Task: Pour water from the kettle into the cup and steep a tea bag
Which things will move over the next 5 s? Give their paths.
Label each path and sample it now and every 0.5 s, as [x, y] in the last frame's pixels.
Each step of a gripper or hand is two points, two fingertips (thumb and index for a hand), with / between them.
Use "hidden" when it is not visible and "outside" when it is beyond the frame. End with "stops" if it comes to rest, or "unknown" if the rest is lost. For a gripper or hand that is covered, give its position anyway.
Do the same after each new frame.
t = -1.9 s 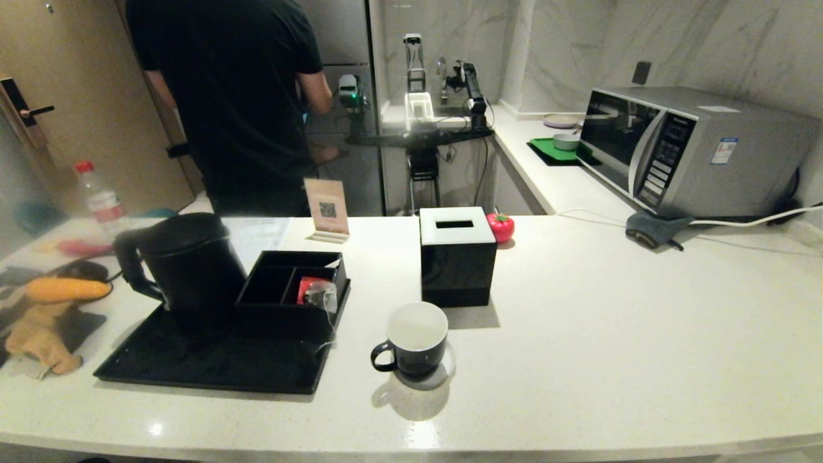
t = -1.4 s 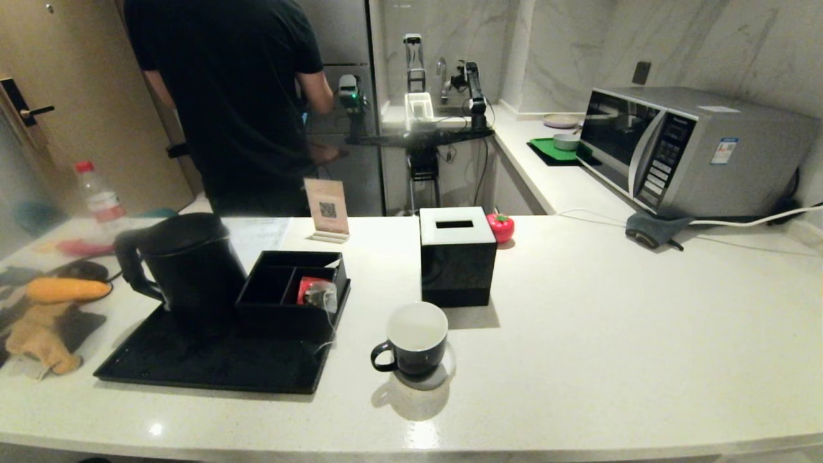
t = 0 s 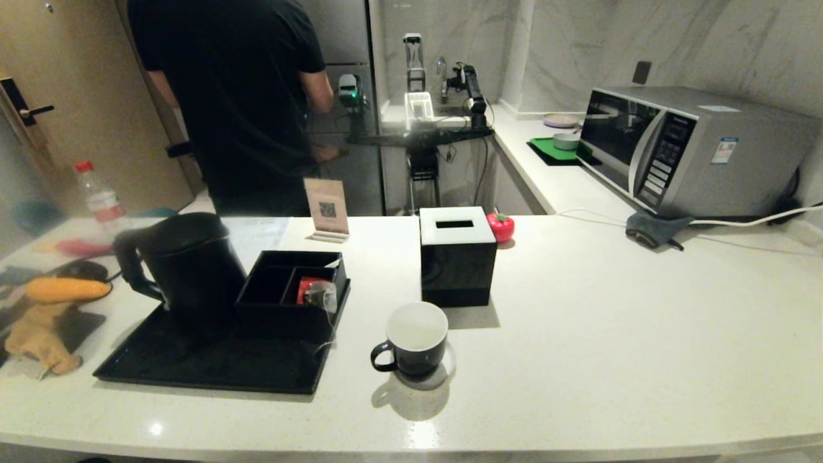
black electric kettle: [184, 270] [184, 270] [184, 270] [184, 270] [184, 270] [186, 269] [192, 266] [197, 264] stops
hand on the right: outside outside outside outside outside outside outside outside [303, 94]/[309, 97] [292, 94]/[298, 98] [280, 91]/[287, 96]
robot's left gripper: outside outside [3, 324]/[24, 320] [53, 327]/[98, 324] [88, 304]/[135, 303] [119, 284]/[164, 287] [125, 269]/[169, 274] [134, 257]/[177, 263] stops

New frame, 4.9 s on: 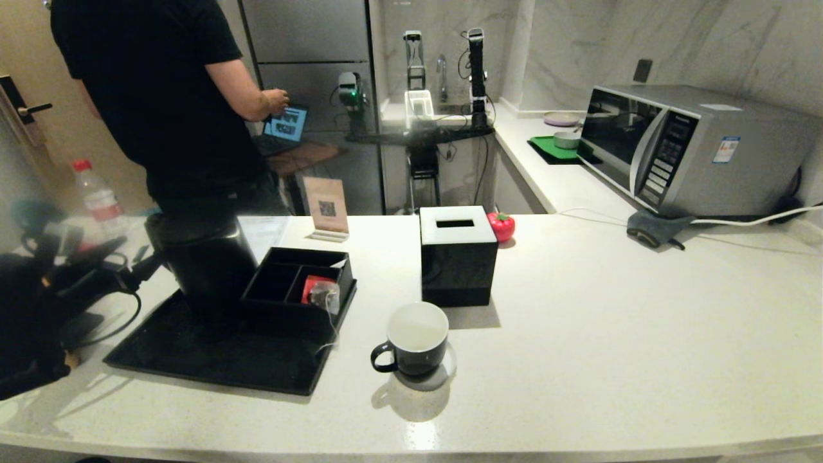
hand on the right: [282, 93]/[288, 98] [274, 78]/[282, 83] [269, 66]/[276, 71] outside outside outside outside outside outside outside outside
robot's left gripper: [133, 251]/[177, 258] [126, 247]/[171, 254] [115, 248]/[161, 255] [113, 250]/[159, 256] [111, 245]/[158, 251] [118, 242]/[164, 250] [120, 241]/[166, 248] [123, 240]/[168, 248] [138, 233]/[181, 241] [144, 231]/[186, 239] [147, 228]/[189, 237]

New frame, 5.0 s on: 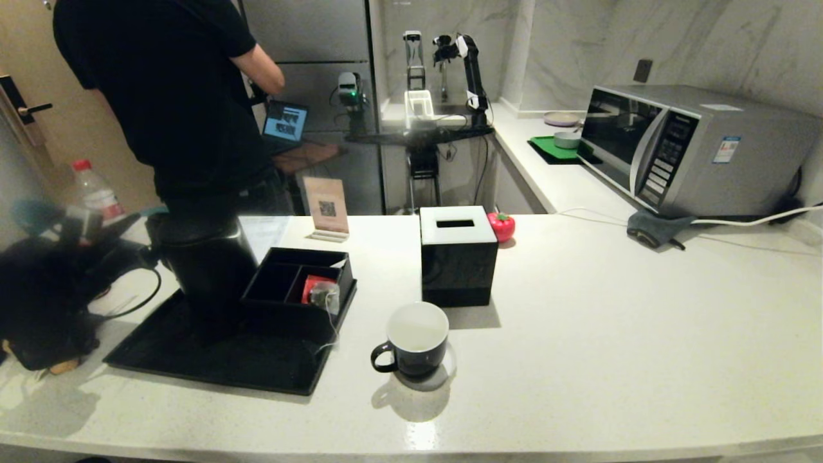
black electric kettle: [202, 262] [205, 262] [206, 262] [206, 262] [204, 262] [204, 259] [207, 252] [206, 253] [195, 249] [186, 242] [177, 233]
hand on the right: outside outside [270, 68]/[278, 72] [262, 88]/[270, 94] [258, 109]/[266, 116] [261, 123]/[269, 131] [271, 126]/[280, 135] [260, 202]/[270, 207] [259, 205]/[266, 212] stops
robot's left gripper: [147, 228]/[189, 237] [150, 224]/[193, 233] [148, 221]/[192, 229] [151, 220]/[195, 228] [154, 215]/[198, 223] [167, 218]/[190, 222] [171, 219]/[182, 221] [167, 218]/[178, 220] [155, 212]/[166, 214] [137, 203]/[150, 205] [124, 187]/[138, 189]

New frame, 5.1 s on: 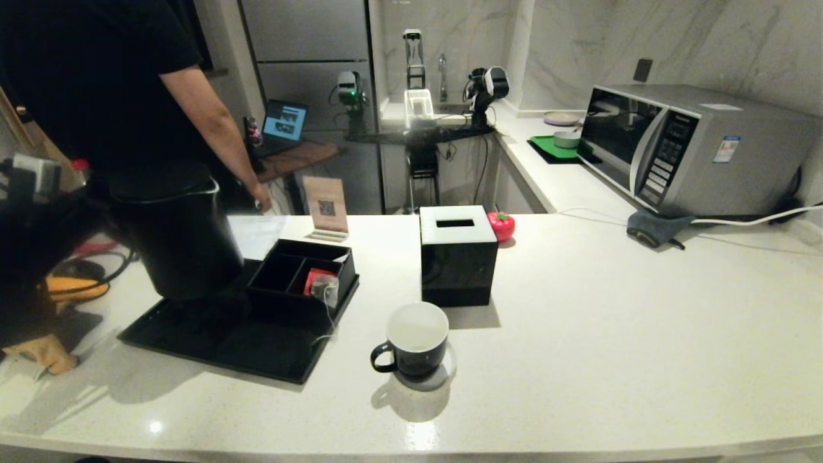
black electric kettle: [176, 232] [193, 222] [217, 222] [236, 229] [241, 234] [229, 236] [220, 242] [219, 262] [219, 283] [238, 288] [253, 288]
hand on the right: [259, 205]/[265, 212] [259, 204]/[266, 212] [260, 203]/[267, 211] outside [271, 149]/[280, 152] [275, 90]/[285, 89] [276, 62]/[287, 59] [268, 119]/[277, 120] [260, 176]/[267, 182] [261, 131]/[268, 139] [259, 129]/[266, 136]
robot's left gripper: [123, 184]/[137, 187] [137, 167]/[151, 170] [172, 160]/[186, 164] [195, 164]/[209, 170] [203, 162]/[217, 168] [191, 153]/[206, 159] [178, 162]/[193, 170] [174, 180]/[190, 188] [186, 192]/[202, 202] [205, 192]/[221, 201] [217, 198]/[232, 208]

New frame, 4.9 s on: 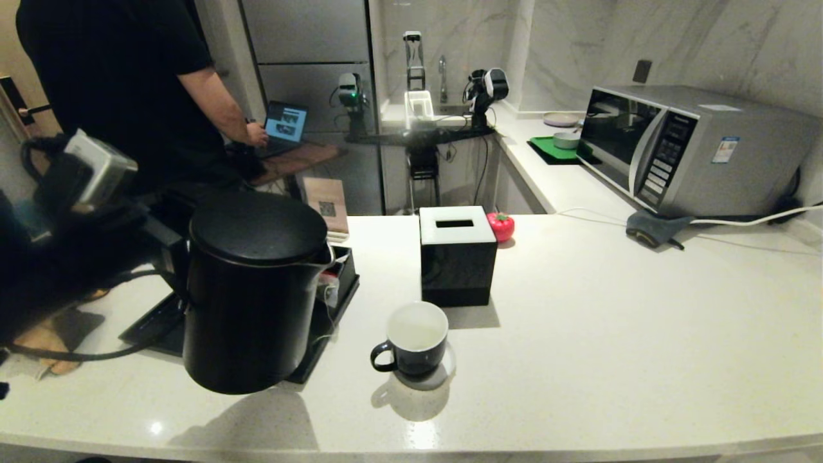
black electric kettle: [249, 288] [261, 289] [275, 292] [285, 297] [283, 304] [290, 302] [299, 299] [304, 299] [310, 298] [315, 298] [318, 298]
hand on the right: [259, 130]/[266, 138] [260, 125]/[267, 132] [274, 96]/[283, 105] [292, 84]/[307, 93] [323, 86]/[328, 103] [328, 88]/[334, 106] [325, 87]/[334, 104] [325, 90]/[333, 105] [324, 92]/[332, 105] outside outside
robot's left gripper: [214, 196]/[230, 205] [227, 200]/[242, 210] [245, 202]/[260, 212] [258, 205]/[272, 216] [259, 213]/[273, 224] [268, 211]/[281, 223] [276, 210]/[289, 222] [280, 212]/[293, 224] [287, 215]/[299, 227] [296, 216]/[308, 227] [298, 215]/[310, 227]

